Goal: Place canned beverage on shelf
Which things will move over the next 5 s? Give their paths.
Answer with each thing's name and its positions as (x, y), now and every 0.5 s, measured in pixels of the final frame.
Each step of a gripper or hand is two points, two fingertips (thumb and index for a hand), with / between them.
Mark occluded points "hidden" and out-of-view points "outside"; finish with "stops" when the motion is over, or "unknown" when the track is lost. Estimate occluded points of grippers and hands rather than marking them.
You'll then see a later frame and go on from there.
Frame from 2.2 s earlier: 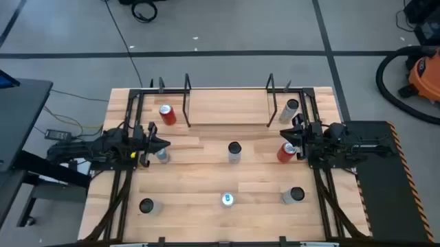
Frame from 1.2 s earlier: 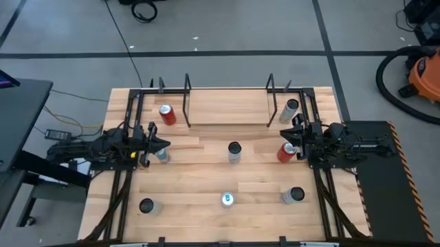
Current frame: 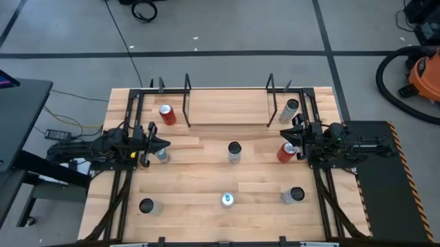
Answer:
robot's left gripper: (171, 144)/(171, 144) (171, 144)/(171, 144) (171, 144)/(171, 144) (170, 142)/(170, 142) (170, 138)/(170, 141) (170, 133)/(170, 142) (169, 132)/(170, 142) (170, 130)/(170, 140) (168, 125)/(170, 137) (164, 122)/(165, 134) (166, 122)/(167, 134)

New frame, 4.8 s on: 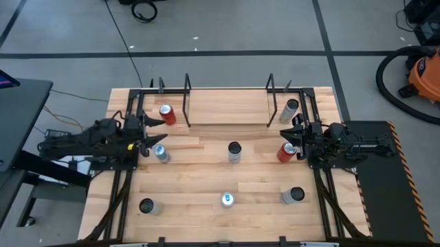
robot's left gripper: (167, 122)/(168, 134) (161, 126)/(162, 137) (161, 134)/(163, 145) (158, 137)/(161, 147) (158, 139)/(161, 149) (160, 141)/(162, 152) (158, 143)/(161, 153) (159, 145)/(162, 155) (160, 143)/(162, 153) (161, 139)/(164, 150) (160, 143)/(162, 153)

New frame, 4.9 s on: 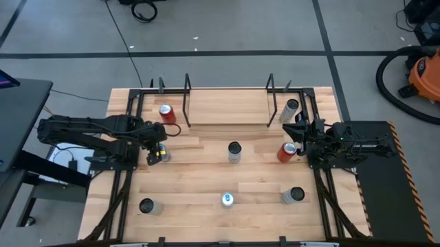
slim blue and silver can: (164, 152) (164, 152) (164, 151) (164, 151) (164, 151) (164, 151) (164, 151) (164, 151) (164, 150) (169, 149) (182, 133)
robot's left gripper: (159, 143)/(162, 153) (160, 138)/(163, 149) (162, 136)/(165, 147) (165, 136)/(168, 146) (164, 136)/(168, 147) (163, 136)/(168, 147) (160, 138)/(166, 151) (160, 140)/(166, 153) (160, 142)/(166, 153) (163, 143)/(167, 152) (177, 126)/(180, 136)

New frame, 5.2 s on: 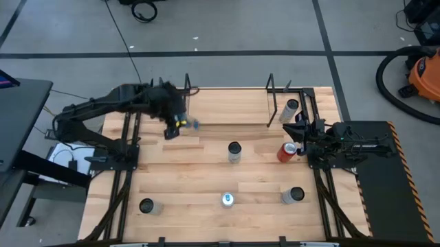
slim blue and silver can: (189, 122) (195, 100) (201, 83) (201, 90) (199, 93) stops
gloved human hand: outside outside (163, 242)/(169, 232) (169, 237)/(176, 225) (168, 235)/(175, 223) (168, 234)/(175, 223) (170, 234)/(177, 223) (172, 232)/(179, 221) (171, 232)/(179, 220) (168, 237)/(175, 226) (166, 244)/(172, 234)
robot's left gripper: (184, 113)/(186, 123) (199, 82)/(200, 93) (197, 77)/(198, 87) (199, 84)/(199, 93) (198, 85)/(198, 94) (198, 89)/(197, 97) (198, 89)/(197, 97) (199, 90)/(198, 99) (200, 86)/(199, 97) (198, 83)/(198, 94) (200, 90)/(200, 102)

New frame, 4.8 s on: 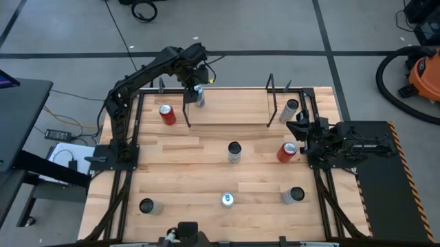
robot's left gripper: (197, 86)/(197, 98) (203, 96)/(202, 108) (205, 93)/(204, 106) (205, 93)/(204, 105) (204, 93)/(204, 106) (204, 93)/(204, 106) (204, 93)/(205, 106) (207, 91)/(207, 104) (204, 93)/(206, 105) (203, 97)/(205, 109) (204, 99)/(205, 111)
robot's right gripper: (287, 123)/(287, 121) (292, 121)/(292, 119) (292, 118)/(292, 116) (293, 117)/(293, 115) (292, 119)/(292, 116) (285, 122)/(287, 115) (291, 116)/(292, 108) (290, 125)/(290, 115) (287, 132)/(288, 114) (285, 130)/(287, 111) (266, 135)/(267, 115)

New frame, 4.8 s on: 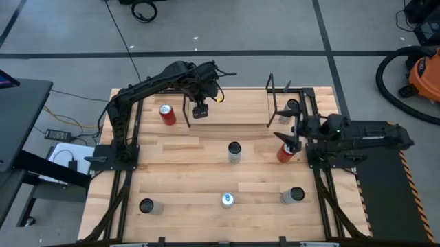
robot's left gripper: (203, 98)/(205, 110) (206, 104)/(207, 116) (196, 116)/(197, 127) (189, 115)/(190, 128) (188, 116)/(188, 131) (184, 115)/(184, 129) (187, 116)/(188, 130) (217, 106)/(219, 121) (217, 111)/(221, 126) (203, 117)/(207, 130) (200, 119)/(204, 132)
robot's right gripper: (273, 133)/(274, 113) (257, 139)/(257, 119) (247, 147)/(245, 127) (241, 152)/(238, 133) (237, 155)/(235, 136) (238, 155)/(235, 137) (238, 156)/(235, 138) (238, 156)/(235, 137) (238, 156)/(235, 137) (237, 155)/(235, 136) (233, 154)/(230, 136)

